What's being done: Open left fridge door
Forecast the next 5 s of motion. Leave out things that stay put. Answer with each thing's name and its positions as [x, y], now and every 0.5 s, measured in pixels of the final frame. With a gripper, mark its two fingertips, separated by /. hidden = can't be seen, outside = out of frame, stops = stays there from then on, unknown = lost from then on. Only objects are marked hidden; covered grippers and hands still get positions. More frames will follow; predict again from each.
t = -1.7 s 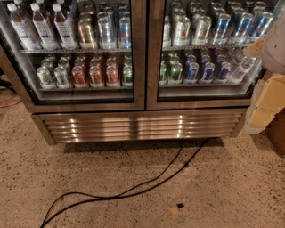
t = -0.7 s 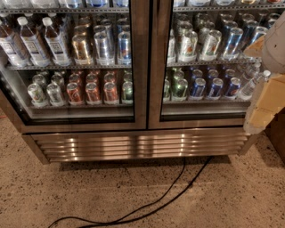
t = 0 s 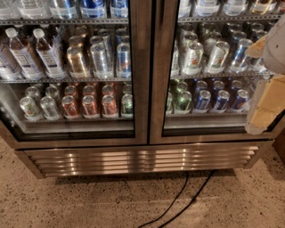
steel-framed glass fridge door: [76, 71] [76, 75] [76, 78] [76, 81] stops
robot gripper: [246, 53]/[251, 131] [239, 55]/[243, 132] [232, 57]/[236, 132] [218, 61]/[223, 134] [191, 70]/[200, 138] [168, 80]/[178, 146] [170, 77]/[176, 149] [166, 76]/[176, 149] [161, 75]/[178, 148] [155, 74]/[178, 148] [153, 74]/[172, 150]

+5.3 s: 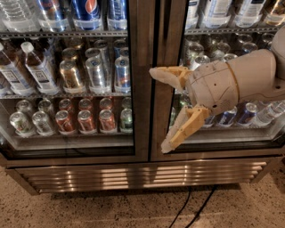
steel-framed glass fridge door: [76, 81] [76, 81] [76, 81] [76, 81] [76, 81] [76, 81] [76, 81] [76, 81] [76, 81] [76, 81] [96, 78]
robot gripper: [151, 72]/[164, 151] [148, 72]/[165, 150] [146, 73]/[164, 150] [146, 70]/[165, 147] [145, 63]/[165, 138] [149, 43]/[169, 129] [158, 41]/[163, 126] [168, 40]/[157, 122] [167, 40]/[156, 122] [166, 36]/[152, 116] [165, 35]/[151, 114]

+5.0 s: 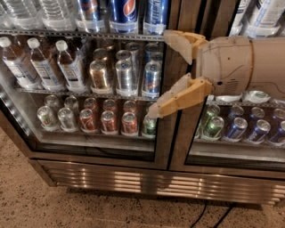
steel-framed glass fridge door: [96, 78] [72, 86] [72, 86] [80, 84] [88, 81] [88, 81] [88, 81] [88, 81] [89, 79] [87, 78] [84, 75]
robot gripper: [165, 35]/[151, 114] [163, 34]/[148, 112] [156, 33]/[139, 107] [157, 31]/[135, 101] [158, 29]/[132, 95] [157, 29]/[128, 88] [156, 29]/[126, 73] [155, 29]/[130, 60] [151, 29]/[131, 55] [130, 49]/[129, 54] [133, 46]/[130, 56]

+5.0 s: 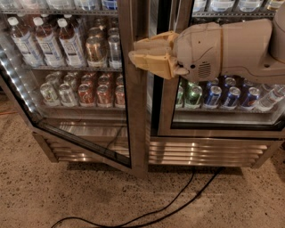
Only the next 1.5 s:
steel-framed glass fridge door: [84, 75] [60, 88] [31, 119] [23, 134]
robot gripper: [133, 46]/[130, 56] [128, 53]/[127, 56] stops

